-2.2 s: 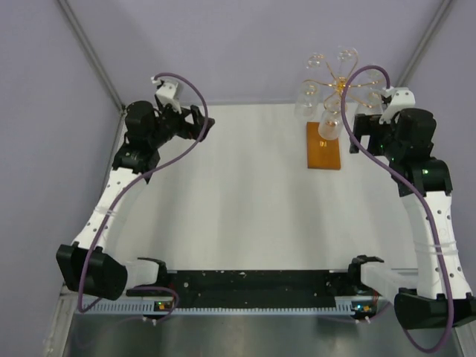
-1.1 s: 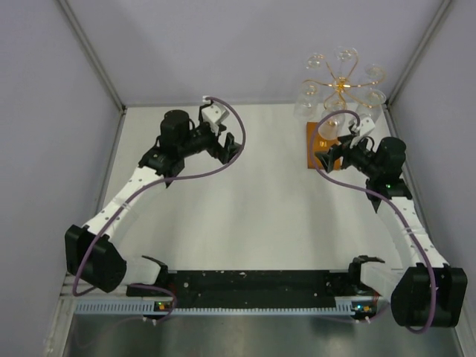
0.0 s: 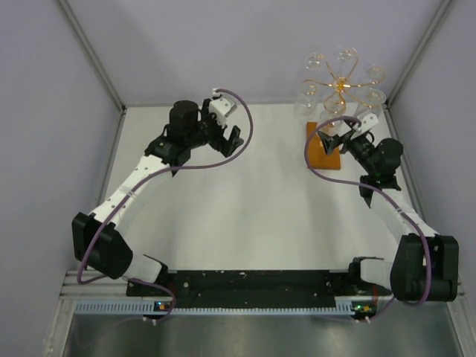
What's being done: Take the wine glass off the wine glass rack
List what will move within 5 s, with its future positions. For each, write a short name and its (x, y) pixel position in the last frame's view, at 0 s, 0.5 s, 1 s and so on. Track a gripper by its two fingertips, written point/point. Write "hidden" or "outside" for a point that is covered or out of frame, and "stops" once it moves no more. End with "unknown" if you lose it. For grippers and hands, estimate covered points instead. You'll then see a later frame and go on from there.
clear wine glass: (331, 122) (331, 122) (331, 121) (330, 119) (330, 116) (335, 114) (342, 120) (343, 153) (332, 170) (322, 173) (321, 169)
robot's left gripper: (226, 124)/(243, 141) (227, 124)/(244, 142) (227, 124)/(245, 142) (228, 126)/(245, 144) (228, 126)/(245, 144) (228, 126)/(245, 144) (228, 127)/(245, 145) (232, 134)/(247, 155) (252, 166)/(258, 189) (283, 174)/(288, 192) (302, 170)/(308, 184)
robot's right gripper: (319, 130)/(342, 116) (321, 127)/(339, 117) (320, 129)/(336, 118) (320, 129)/(336, 118) (318, 123)/(335, 113) (326, 119)/(344, 112) (332, 124)/(351, 119) (333, 159)/(351, 156) (315, 178)/(328, 181) (311, 170)/(319, 182) (310, 169)/(315, 181)

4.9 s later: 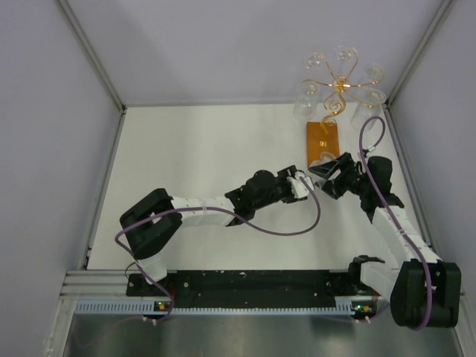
clear wine glass: (321, 170) (319, 170) (298, 174) (251, 168) (214, 152) (190, 148) (184, 148) (180, 151) hidden hidden (180, 152)
robot's left gripper: (302, 172)/(307, 187) (306, 171)/(307, 172) (293, 170)/(293, 171) (238, 166)/(239, 168) (205, 145)/(205, 146) (181, 142)/(181, 143) (171, 143)/(171, 144) (169, 142)/(177, 149) (163, 111)/(181, 125) (232, 123)/(245, 145) (257, 136)/(268, 158)
robot's right gripper: (310, 169)/(315, 182) (309, 170)/(313, 182) (307, 170)/(316, 186) (316, 184)/(335, 184) (320, 187)/(342, 182) (320, 188)/(341, 183) (320, 186)/(342, 182) (320, 186)/(342, 181) (321, 156)/(344, 147) (364, 136)/(393, 136) (373, 124)/(397, 117)

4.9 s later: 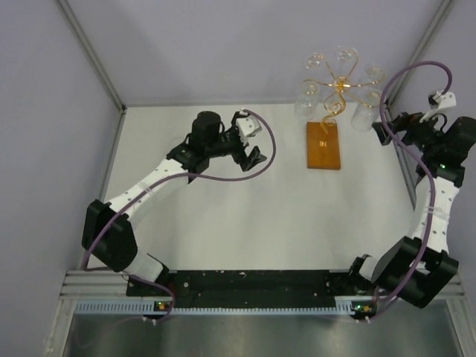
clear wine glass: (367, 112) (367, 112) (367, 112) (367, 113) (367, 114) (365, 115) (363, 109) (366, 106) (376, 114) (361, 150) (341, 166)
robot's left gripper: (255, 135)/(266, 158) (261, 131)/(271, 153) (260, 128)/(271, 149) (260, 131)/(271, 151) (261, 131)/(272, 151) (262, 129)/(273, 150) (262, 129)/(273, 149) (263, 129)/(273, 149) (260, 137)/(271, 157) (257, 152)/(265, 174) (302, 171)/(307, 193)
robot's right gripper: (374, 123)/(399, 118) (367, 125)/(388, 116) (357, 124)/(377, 112) (354, 120)/(370, 109) (355, 121)/(370, 112) (352, 124)/(367, 114) (345, 119)/(360, 108) (352, 109)/(369, 102) (366, 117)/(383, 117) (351, 152)/(363, 161) (331, 165)/(334, 178)

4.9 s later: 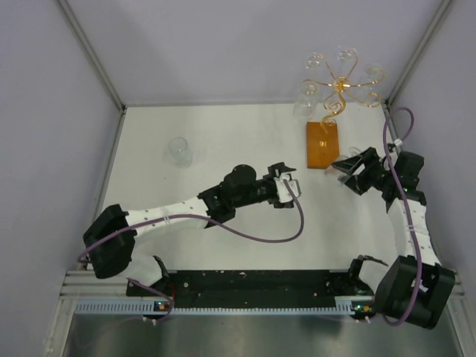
clear wine glass: (342, 166) (332, 168) (334, 167) (333, 167) (332, 167) (332, 170) (278, 160) (230, 154) (215, 158) (207, 158) (207, 158)
robot's left gripper: (295, 170)/(300, 192) (315, 165)/(320, 184) (316, 167)/(319, 179) (317, 168)/(323, 184) (317, 158)/(324, 170) (322, 164)/(322, 164) (278, 152)/(278, 153) (225, 141)/(225, 142) (210, 149)/(210, 150) (199, 144)/(205, 153) (210, 107)/(226, 126)
robot's right gripper: (334, 165)/(339, 177) (327, 166)/(324, 180) (329, 163)/(326, 176) (329, 164)/(325, 177) (327, 165)/(324, 178) (328, 165)/(323, 180) (332, 166)/(332, 184) (333, 171)/(343, 182) (333, 174)/(344, 184) (333, 174)/(344, 184) (337, 169)/(351, 178)

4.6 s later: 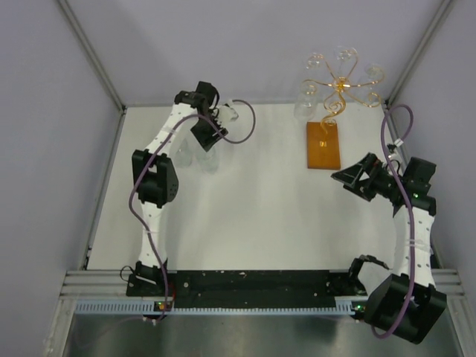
clear wine glass: (306, 103) (306, 103) (306, 103) (306, 103) (305, 103) (304, 102) (301, 98) (303, 100) (306, 110) (297, 132) (226, 200)
robot's left gripper: (200, 139)/(208, 150) (225, 93)/(241, 115) (283, 103)/(293, 126) (297, 99)/(309, 121) (301, 101)/(311, 116) (299, 100)/(311, 116) (294, 92)/(308, 106) (298, 95)/(312, 108) (302, 103)/(314, 118) (284, 125)/(295, 140) (279, 158)/(279, 158)
robot's right gripper: (333, 175)/(344, 185) (341, 165)/(357, 173) (352, 151)/(371, 159) (353, 146)/(372, 155) (353, 147)/(372, 156) (353, 148)/(372, 157) (354, 145)/(373, 154) (354, 145)/(374, 154) (355, 146)/(376, 152) (356, 144)/(378, 149) (350, 149)/(370, 153)

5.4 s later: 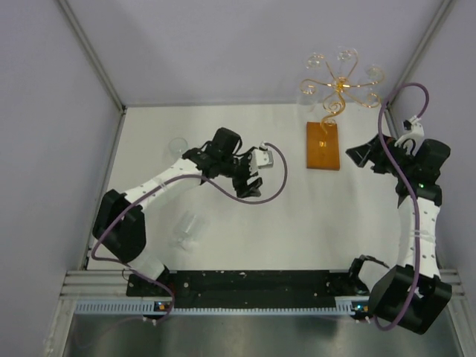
clear wine glass: (187, 228) (173, 230) (164, 231) (167, 229) (198, 213) (242, 181) (247, 148) (238, 133) (222, 126) (218, 130) (218, 130)
robot's left gripper: (257, 175)/(260, 195) (172, 205)/(187, 223) (159, 218)/(179, 227) (166, 219)/(182, 227) (200, 201)/(209, 211) (240, 173)/(249, 187) (246, 135)/(260, 144) (230, 126)/(246, 132) (213, 119)/(230, 123) (206, 119)/(226, 123) (207, 109)/(228, 116)
robot's right gripper: (348, 150)/(367, 154) (343, 155)/(363, 157) (334, 154)/(353, 154) (332, 157)/(352, 153) (308, 172)/(325, 154) (300, 173)/(316, 152) (308, 163)/(328, 142) (307, 165)/(327, 144) (306, 161)/(326, 141) (304, 157)/(323, 136) (302, 149)/(322, 129)

